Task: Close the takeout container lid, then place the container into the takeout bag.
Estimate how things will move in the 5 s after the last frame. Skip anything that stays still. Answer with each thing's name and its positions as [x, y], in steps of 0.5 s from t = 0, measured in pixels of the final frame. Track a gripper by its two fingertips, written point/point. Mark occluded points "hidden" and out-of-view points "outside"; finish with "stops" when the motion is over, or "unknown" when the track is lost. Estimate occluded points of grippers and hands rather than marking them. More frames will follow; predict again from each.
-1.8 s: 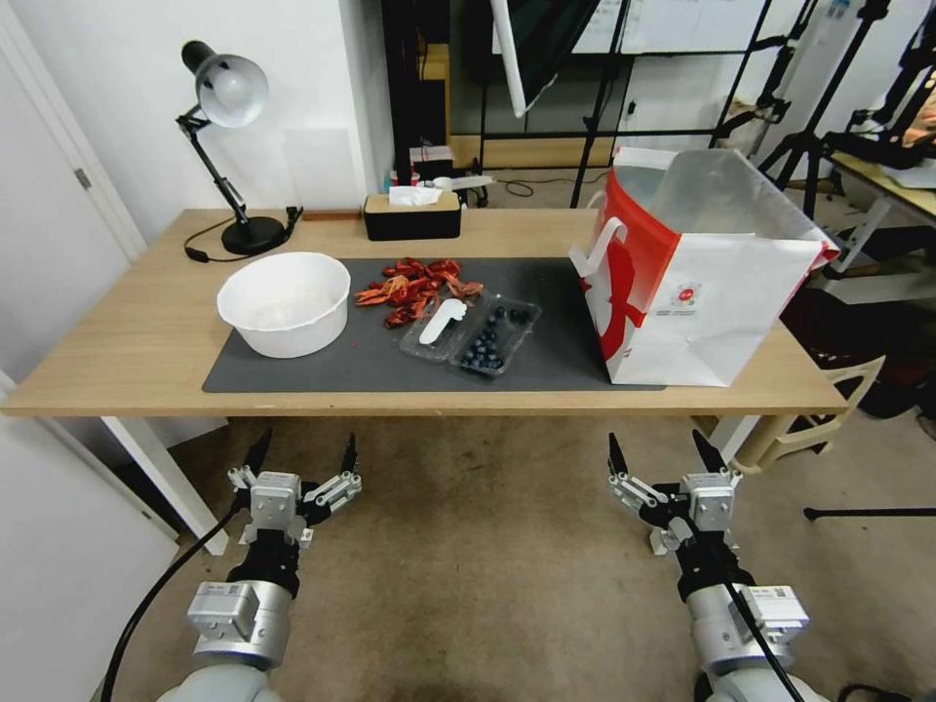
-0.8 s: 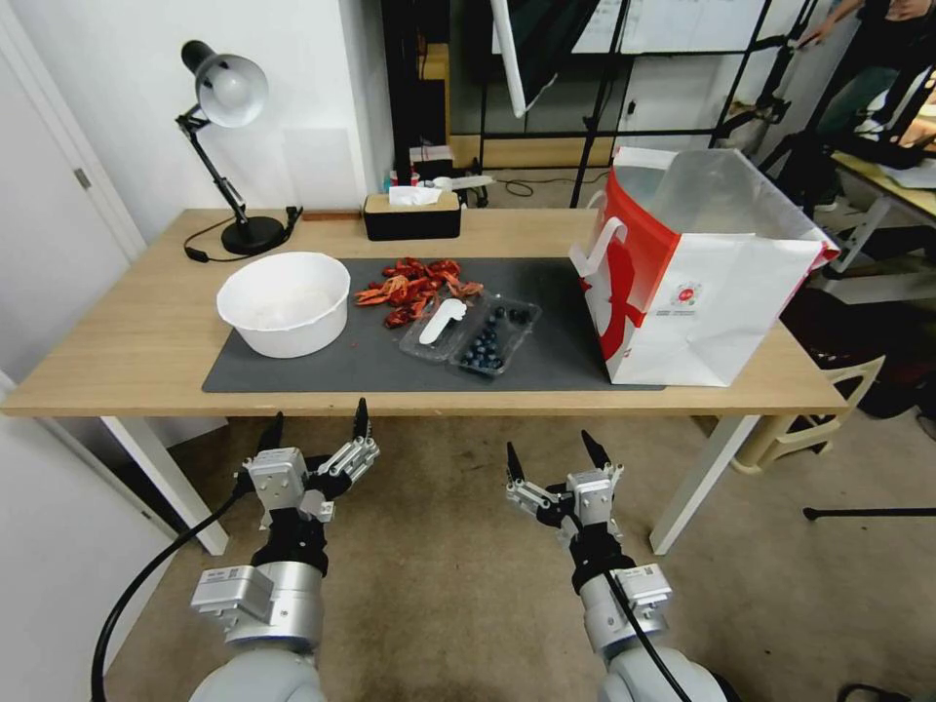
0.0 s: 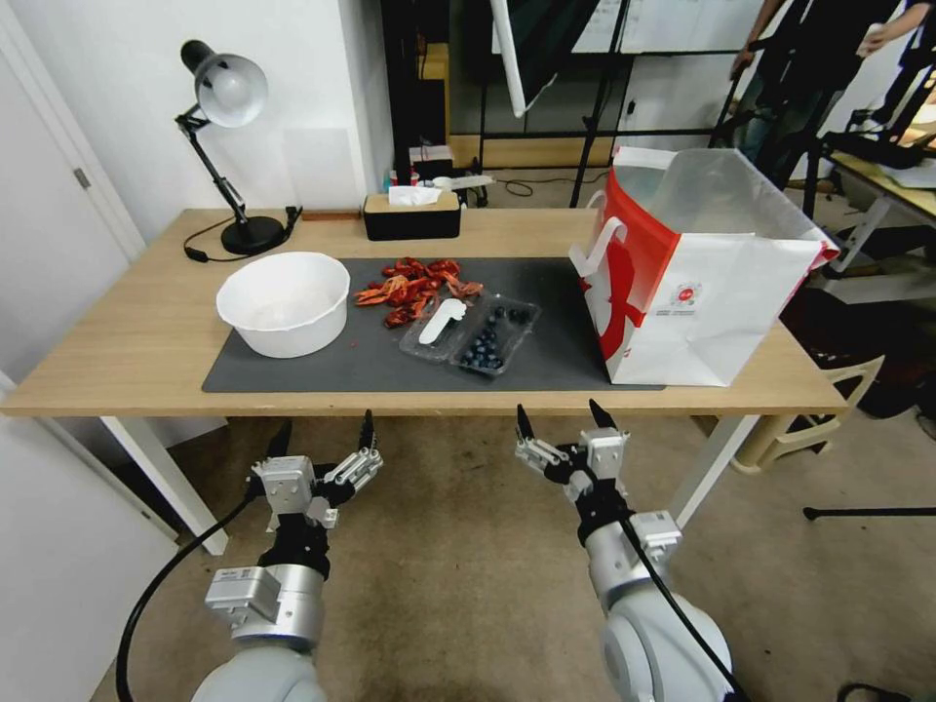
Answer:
clear plastic blueberry container: [471, 332] [471, 332] [471, 332] [471, 332] [471, 332] [471, 332] [472, 332] [475, 333] [479, 333] [491, 336] [497, 338]
robot's left gripper: [292, 420]/[368, 411] [332, 419]/[400, 415] [423, 385]/[453, 356] [448, 365]/[475, 329] [446, 360]/[475, 324] [445, 366]/[474, 331] [446, 365]/[475, 329] [458, 363]/[486, 327] [467, 354]/[494, 317] [496, 367]/[527, 331] [510, 373]/[543, 338]
robot's right gripper: [588, 404]/[519, 410] [574, 390]/[507, 391] [580, 397]/[511, 401] [575, 403]/[507, 408] [578, 405]/[510, 411] [580, 407]/[512, 412] [581, 408]/[513, 413] [582, 411]/[514, 416] stops

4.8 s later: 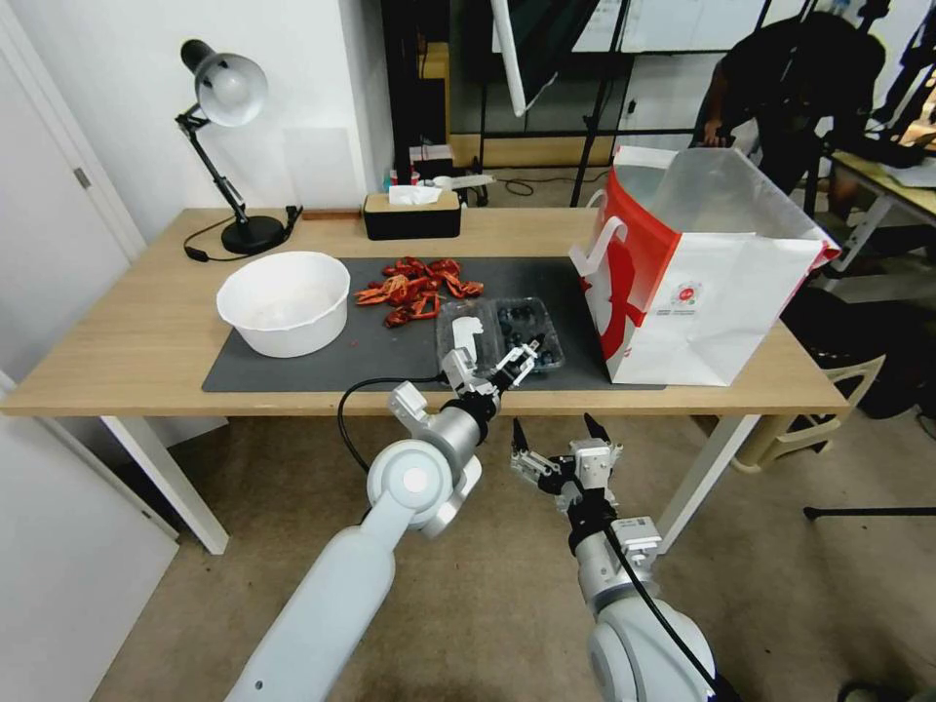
robot's left gripper: [511, 371]/[543, 336] [503, 377]/[535, 342] [494, 385]/[526, 351] [423, 393]/[470, 376] [338, 414]/[402, 422] [314, 432]/[382, 441] [343, 414]/[409, 422] [378, 409]/[430, 391] [426, 405]/[457, 367] [480, 385]/[505, 341] [502, 376]/[529, 332]
robot's right gripper: [584, 416]/[515, 422] [583, 416]/[514, 421] [580, 417]/[511, 423] [585, 414]/[515, 422] [597, 420]/[525, 429] [603, 427]/[530, 435] [609, 430]/[535, 438] [595, 423]/[523, 433] [581, 422]/[511, 433] [583, 422]/[513, 433] [594, 423]/[524, 433]

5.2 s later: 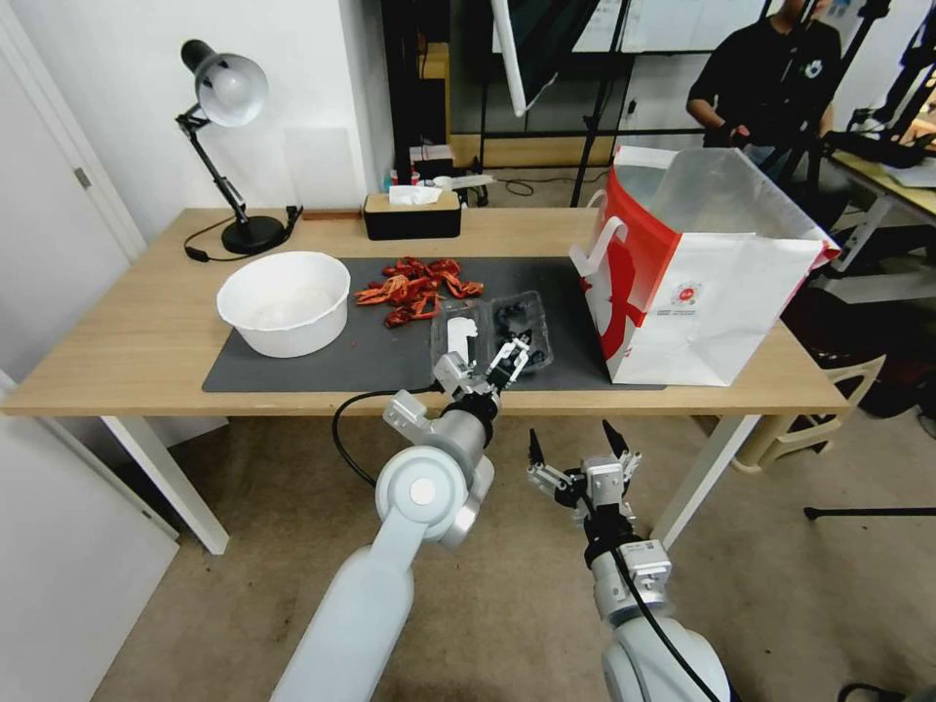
clear plastic blueberry container: [491, 339] [491, 339] [491, 339] [492, 335] [492, 332] [493, 328] [504, 330] [514, 333] [521, 336] stops
robot's left gripper: [503, 376]/[531, 333] [501, 382]/[530, 339] [499, 383]/[528, 341] [490, 383]/[518, 339] [479, 375]/[504, 331] [464, 354]/[500, 321] [476, 331]/[514, 304] [517, 335]/[551, 306] [527, 349]/[555, 321] [530, 355]/[539, 348] [529, 356]/[529, 356]
robot's right gripper: [601, 423]/[531, 432] [606, 422]/[536, 431] [606, 423]/[536, 432] [604, 424]/[534, 433] [600, 427]/[531, 436] [597, 429]/[528, 438] [598, 428]/[528, 438] [601, 428]/[531, 438] [605, 428]/[534, 437] [616, 420]/[545, 428] [642, 388]/[582, 378]

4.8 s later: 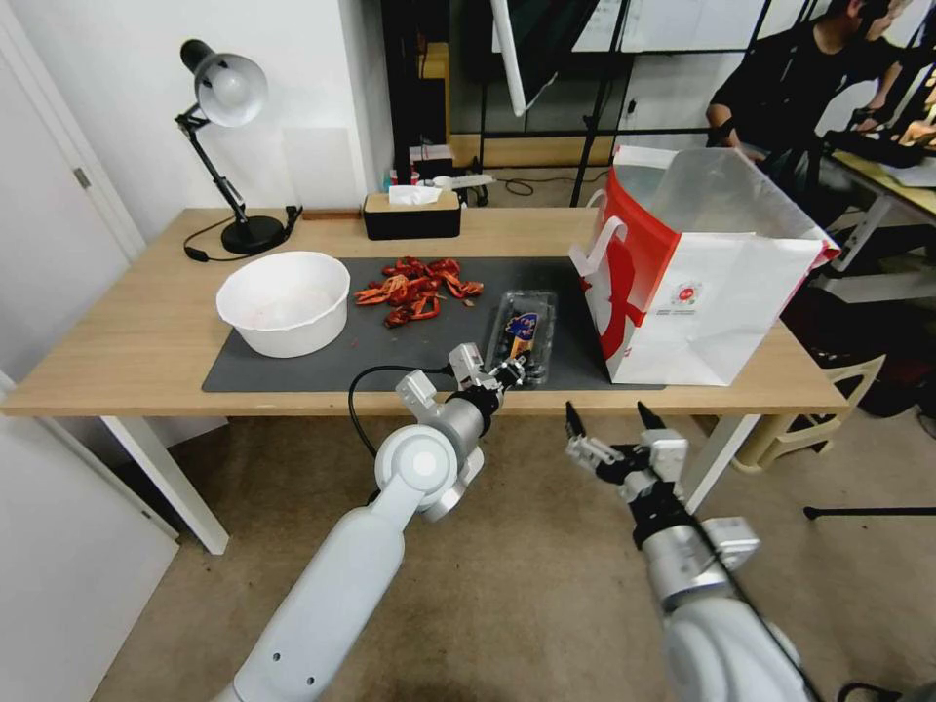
robot's left gripper: [530, 353]/[530, 353] [526, 356]/[527, 356] [520, 355]/[520, 355] [518, 355]/[518, 355] [520, 357]/[520, 356] [521, 356]/[521, 356] [519, 356]/[519, 356] [519, 357]/[519, 357] [520, 355]/[520, 355] [520, 351]/[520, 351] [505, 346]/[505, 345]
robot's right gripper: [637, 404]/[569, 404] [625, 371]/[586, 345] [579, 360]/[550, 326] [563, 344]/[530, 310] [575, 337]/[535, 307] [582, 338]/[539, 310] [562, 345]/[521, 318] [553, 350]/[512, 324] [541, 346]/[517, 330] [525, 343]/[524, 343] [531, 340]/[531, 340]

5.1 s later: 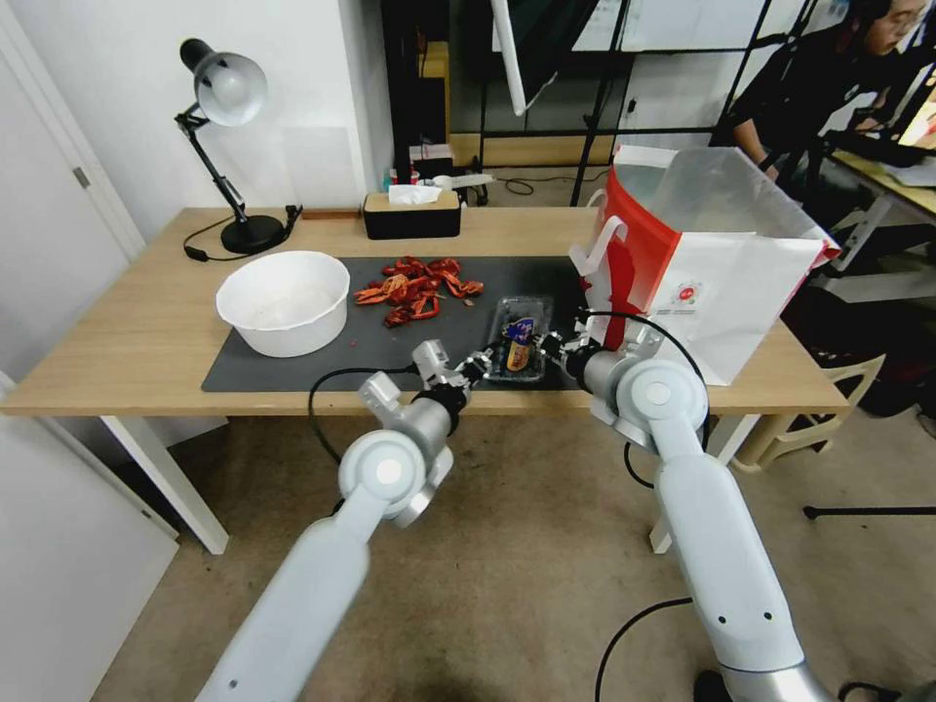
clear plastic blueberry container: [519, 338] [512, 325] [519, 259] [602, 185] [703, 108] hidden hidden hidden hidden hidden hidden
robot's left gripper: [496, 345]/[497, 345] [439, 363]/[439, 363] [371, 382]/[399, 380] [315, 415]/[374, 411] [307, 436]/[368, 433] [310, 435]/[370, 432] [316, 429]/[375, 426] [310, 427]/[371, 424] [309, 417]/[370, 415] [305, 423]/[366, 422] [291, 431]/[354, 431]
robot's right gripper: [533, 338]/[533, 338] [527, 322]/[526, 322] [532, 265]/[531, 264] [604, 163]/[603, 163] [725, 109]/[725, 108] [717, 174]/[711, 170] [736, 193]/[700, 174] [696, 165]/[633, 156] [657, 292]/[585, 307] [675, 410]/[601, 412] [658, 439]/[591, 435]

